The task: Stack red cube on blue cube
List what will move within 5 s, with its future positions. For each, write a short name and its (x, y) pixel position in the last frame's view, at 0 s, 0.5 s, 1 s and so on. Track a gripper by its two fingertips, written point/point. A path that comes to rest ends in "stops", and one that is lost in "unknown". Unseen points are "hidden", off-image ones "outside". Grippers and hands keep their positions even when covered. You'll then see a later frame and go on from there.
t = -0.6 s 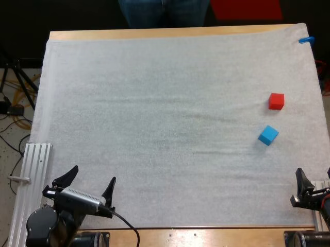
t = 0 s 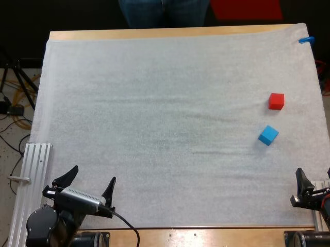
robot's left gripper: (78, 169)/(112, 178) (88, 169)/(120, 186) (121, 160)/(144, 190) (136, 154)/(157, 186) (136, 151)/(157, 183) stops
robot's right gripper: (298, 173)/outside (303, 170)/outside (295, 157)/(327, 147) (291, 125)/(321, 116) (285, 97)/(312, 91) (273, 91)/(298, 85) (267, 102)/(290, 97) (272, 102)/(285, 100) (282, 84)/(298, 81) (289, 91)/(305, 87) (273, 129)/(287, 126)

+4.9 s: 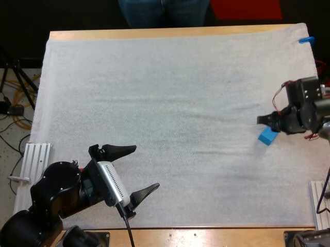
robot's left gripper: (136, 151)/(157, 183) (136, 151)/(157, 183) (136, 151)/(157, 183) (136, 151)/(157, 183) (116, 131)/(146, 154) (63, 113)/(101, 120) (58, 138)/(98, 147) (52, 181)/(94, 192) (64, 191)/(102, 201) (75, 170)/(110, 178) (76, 170)/(109, 176)
robot's right gripper: (274, 125)/(289, 122) (267, 133)/(281, 130) (266, 133)/(280, 131) (265, 130)/(291, 125) (276, 108)/(305, 100) (303, 100)/outside (329, 114)/outside (321, 165)/outside (308, 173)/outside (304, 170)/outside (302, 172)/outside

